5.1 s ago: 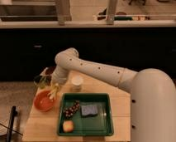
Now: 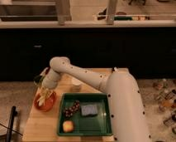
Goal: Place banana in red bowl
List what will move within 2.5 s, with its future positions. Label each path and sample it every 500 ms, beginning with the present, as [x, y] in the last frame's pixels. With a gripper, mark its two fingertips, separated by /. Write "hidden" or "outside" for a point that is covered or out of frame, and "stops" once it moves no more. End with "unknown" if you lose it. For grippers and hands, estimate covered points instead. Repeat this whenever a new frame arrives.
yellow banana: [45, 96] [45, 96] [45, 96] [46, 98] [47, 99] [48, 101]
robot's right gripper: [43, 98]/[42, 97] [44, 98]/[42, 97] [50, 100]/[36, 95] [53, 101]/[35, 94] [53, 100]/[35, 93] [55, 100]/[38, 93]

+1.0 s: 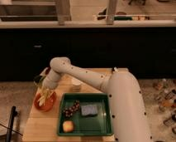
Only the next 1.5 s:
yellow banana: [45, 96] [46, 98] [47, 99] [48, 101]
robot's right gripper: [50, 100]/[36, 95] [53, 101]/[35, 94] [53, 100]/[35, 93] [55, 100]/[38, 93]

